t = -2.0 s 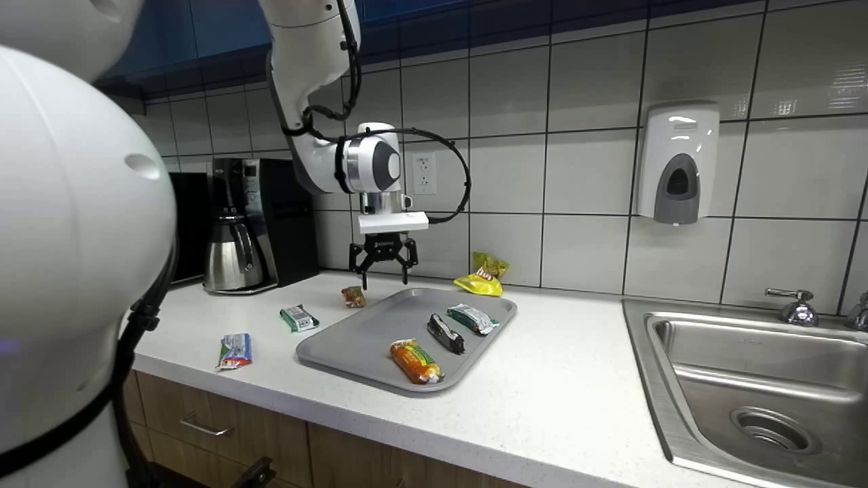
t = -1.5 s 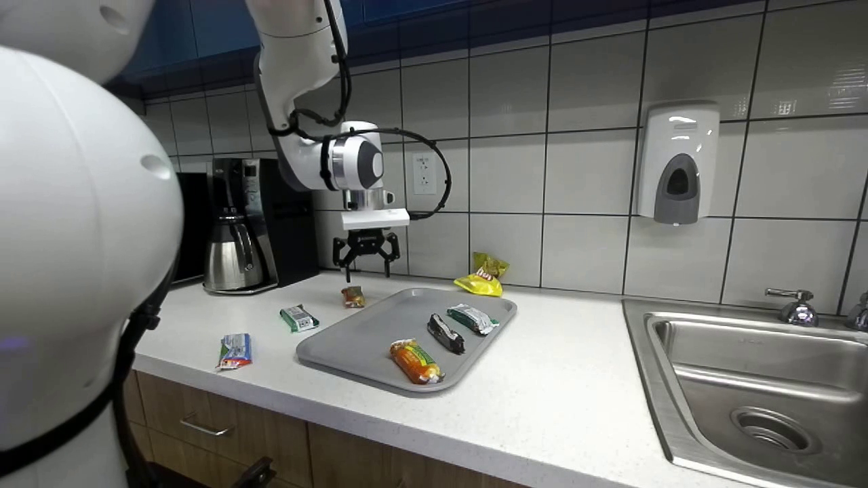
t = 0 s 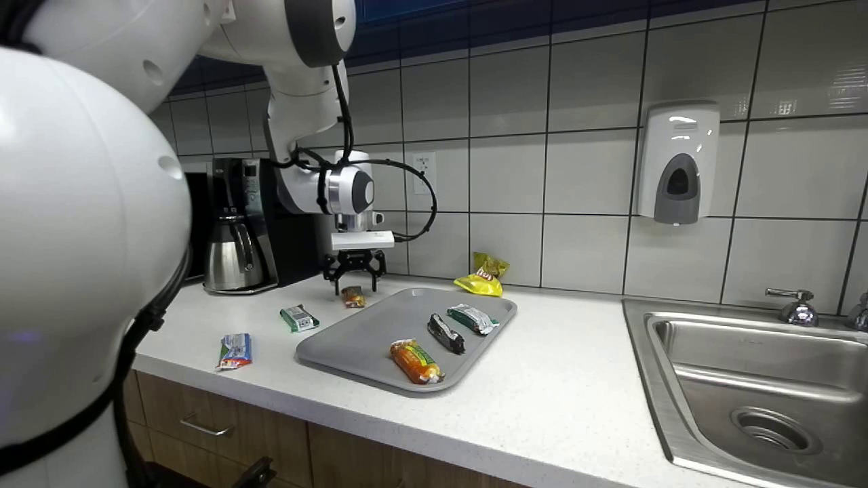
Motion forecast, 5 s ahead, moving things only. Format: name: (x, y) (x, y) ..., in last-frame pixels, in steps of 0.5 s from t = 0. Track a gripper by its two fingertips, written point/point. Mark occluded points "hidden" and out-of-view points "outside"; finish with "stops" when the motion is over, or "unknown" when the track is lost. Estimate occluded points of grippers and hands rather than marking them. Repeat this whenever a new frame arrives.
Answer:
small orange snack packet: (354, 296) (354, 296) (354, 296) (356, 296) (358, 296) (361, 296) (370, 284) (389, 280) (400, 286) (409, 295) (414, 303)
gripper: (372, 289)/(339, 294) (376, 288)/(343, 293) (375, 291)/(342, 295) (372, 294)/(344, 298) (366, 297)/(350, 299) (367, 296)/(351, 298) (377, 285)/(361, 287) (397, 280)/(381, 282) (412, 284)/(395, 286) (417, 297)/(400, 299) (424, 303)/(406, 304)

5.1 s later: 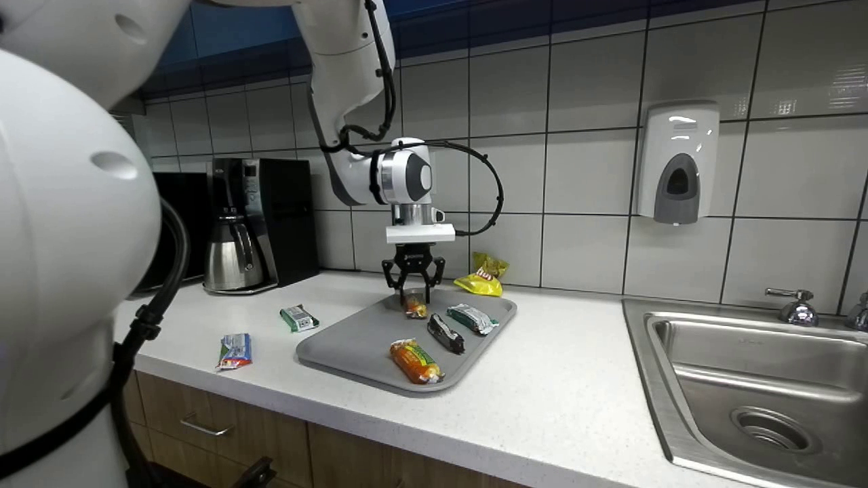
gripper: (426, 302)/(404, 304) (432, 294)/(395, 298) (432, 294)/(395, 298) (432, 294)/(395, 298) (427, 294)/(389, 299) (410, 287)/(372, 291) (384, 287)/(347, 293) (358, 289)/(320, 297) (339, 290)/(302, 300) (326, 293)/(288, 302) (319, 302)/(281, 311)

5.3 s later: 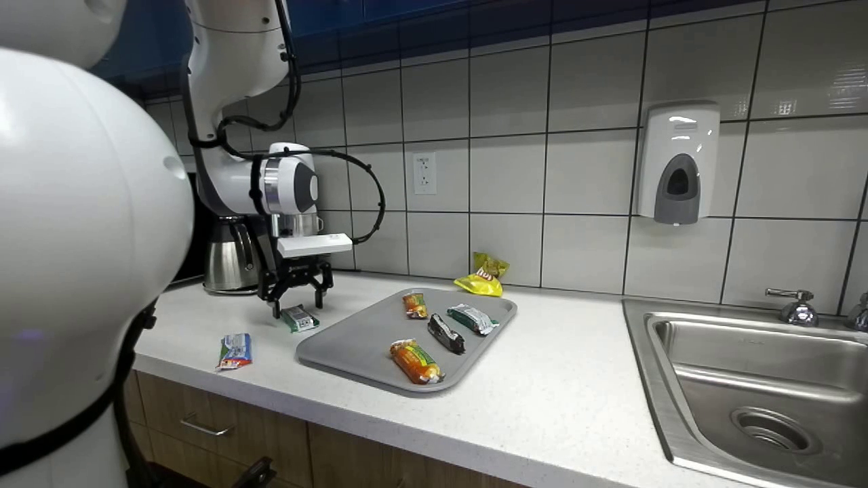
green and white snack packet: (298, 319) (298, 319) (302, 319) (303, 318) (309, 313) (327, 303) (350, 297) (362, 300) (375, 302) (386, 305) (386, 310)
gripper: (317, 306)/(279, 316) (317, 310)/(279, 319) (311, 314)/(288, 320) (309, 315)/(292, 319) (314, 311)/(297, 315) (331, 299)/(315, 304) (356, 295)/(340, 300) (380, 293)/(363, 298) (392, 294)/(376, 299) (395, 302)/(378, 307) (394, 309)/(377, 313)

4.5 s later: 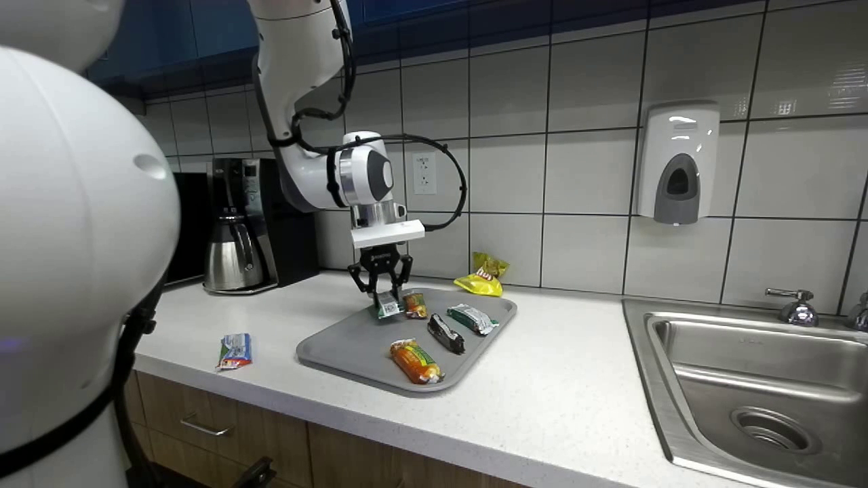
gripper: (395, 302)/(378, 306) (394, 308)/(377, 313) (396, 308)/(374, 314) (401, 305)/(366, 313) (401, 305)/(366, 313) (401, 305)/(366, 313) (398, 301)/(359, 310) (374, 290)/(335, 301) (352, 292)/(313, 303) (335, 296)/(292, 308) (313, 303)/(266, 313)

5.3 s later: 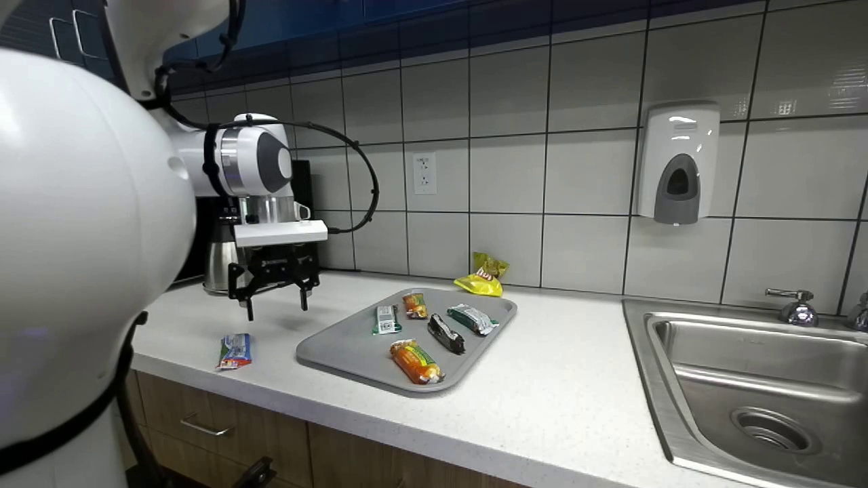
blue and red snack packet: (235, 351) (235, 351) (235, 351) (235, 351) (235, 351) (235, 351) (236, 351) (238, 351) (239, 351) (244, 341) (262, 323)
gripper: (302, 308)/(254, 318) (286, 313)/(236, 324) (274, 319)/(222, 329) (265, 325)/(211, 335) (262, 331)/(207, 341) (261, 337)/(207, 348) (261, 343)/(206, 354) (253, 348)/(220, 355) (250, 348)/(226, 353) (255, 340)/(230, 346) (270, 317)/(247, 323)

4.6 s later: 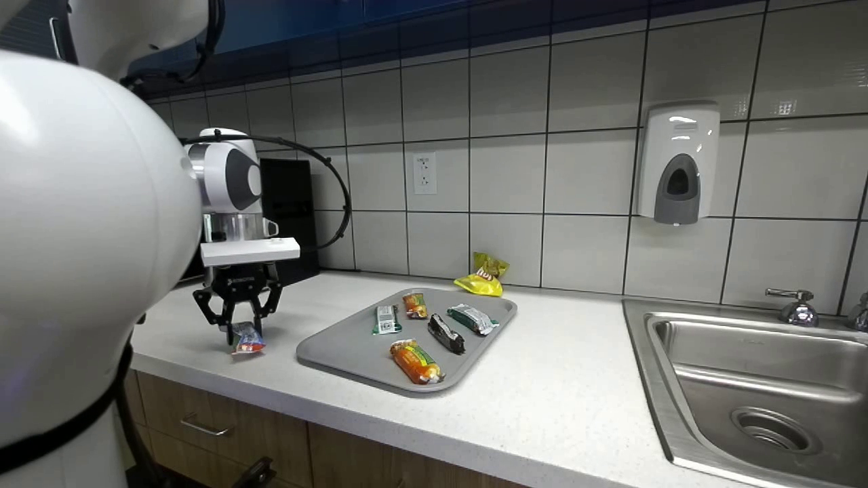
blue and red snack packet: (245, 339) (267, 319) (287, 306) (305, 306) (322, 310) (335, 320) (342, 328) (347, 339) stops
gripper: (257, 336)/(233, 342) (275, 313)/(252, 319) (300, 302)/(278, 308) (318, 300)/(296, 305) (334, 309)/(312, 314) (350, 318)/(327, 323) (356, 327)/(333, 331) (360, 335)/(338, 339) (370, 330)/(327, 337) (375, 306)/(328, 316) (378, 287)/(331, 298)

